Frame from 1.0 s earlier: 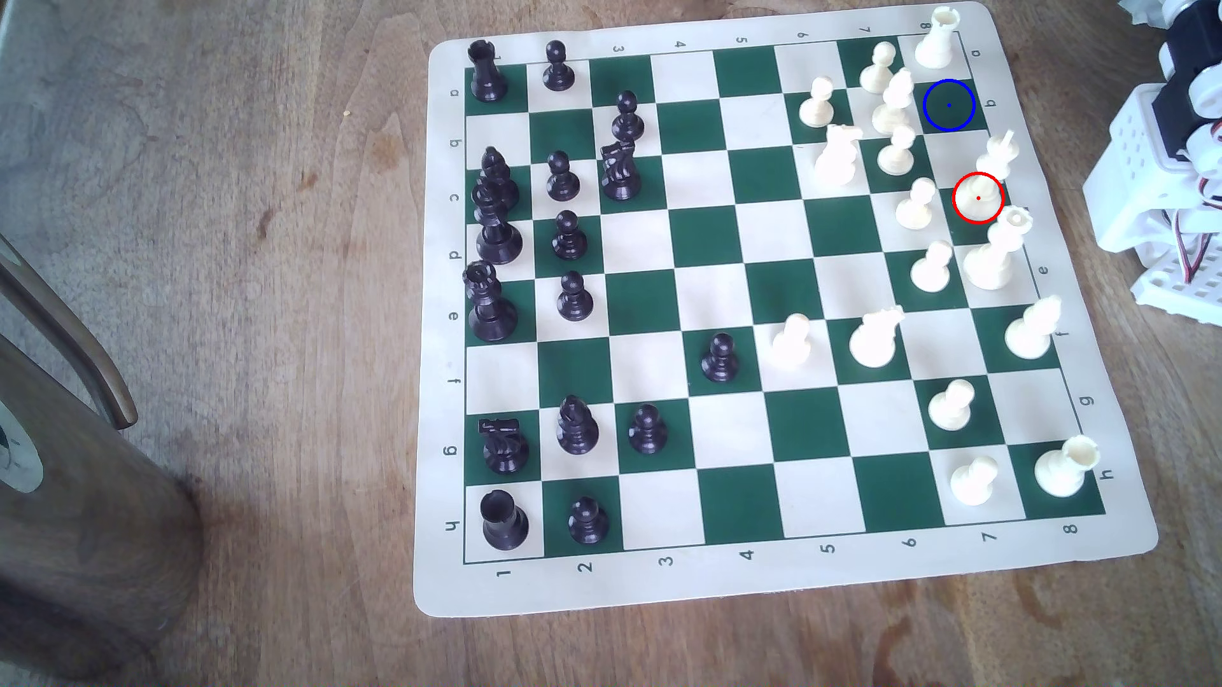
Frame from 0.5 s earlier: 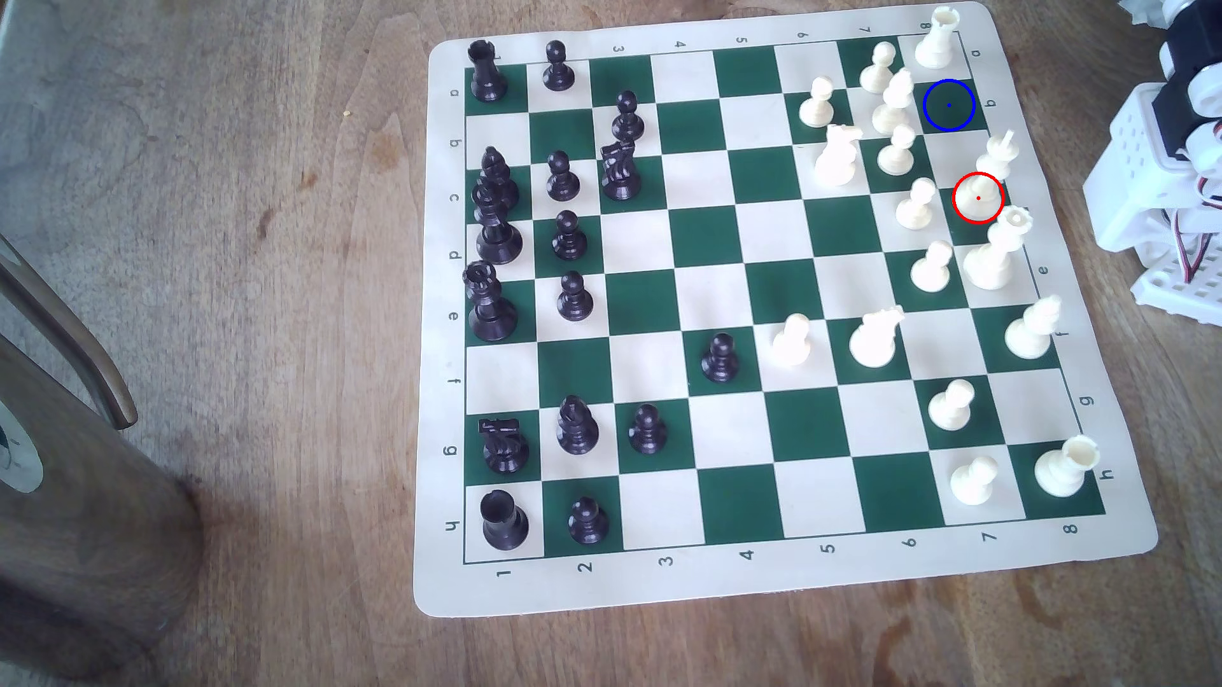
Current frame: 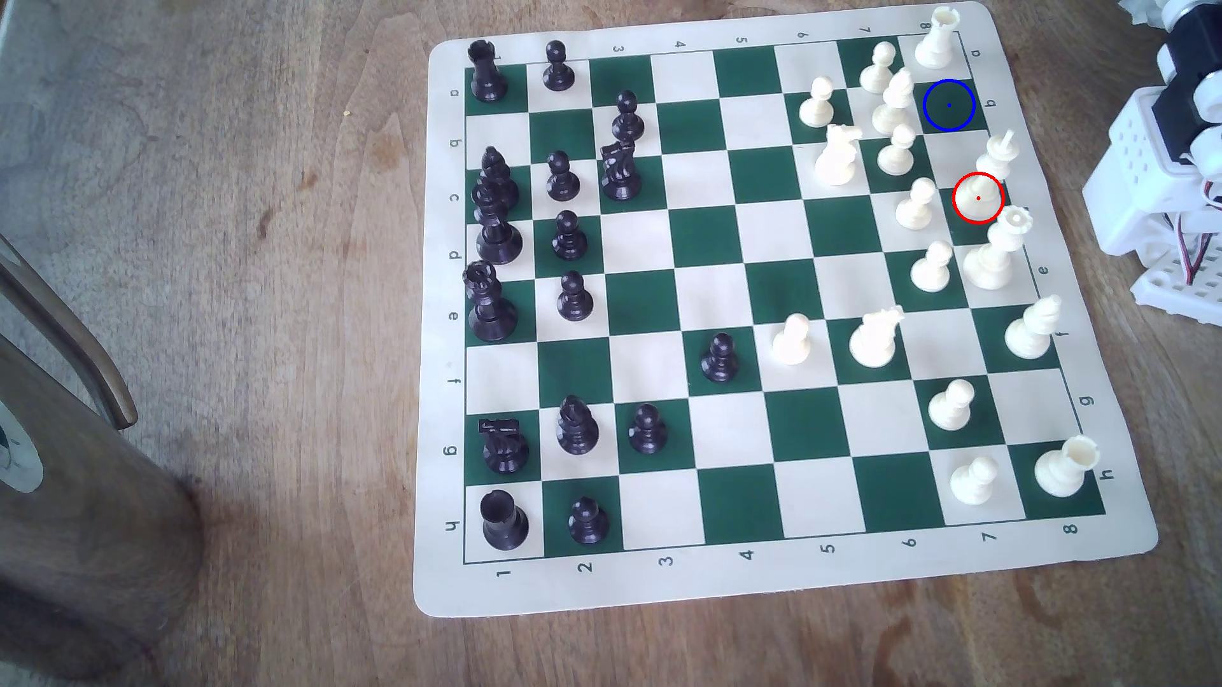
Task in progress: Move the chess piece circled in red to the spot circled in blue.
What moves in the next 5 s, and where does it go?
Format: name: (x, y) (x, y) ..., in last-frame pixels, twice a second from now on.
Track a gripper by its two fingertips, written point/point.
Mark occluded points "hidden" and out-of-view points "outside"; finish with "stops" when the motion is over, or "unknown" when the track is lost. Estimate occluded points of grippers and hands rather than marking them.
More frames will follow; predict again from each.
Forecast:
white chess king: (987, 177) (987, 177) (987, 177) (987, 177) (987, 177) (987, 177) (982, 135) (976, 82) (966, 36) (963, 44) (957, 76)
gripper: outside outside (876, 45)/(885, 22) (960, 121)/(968, 99) (987, 138)/(995, 115) (989, 169)/(999, 144) (998, 178)/(1004, 163) (1008, 125)/(1012, 110) (968, 10)/outside (969, 49)/(977, 38) (957, 74)/(964, 63)

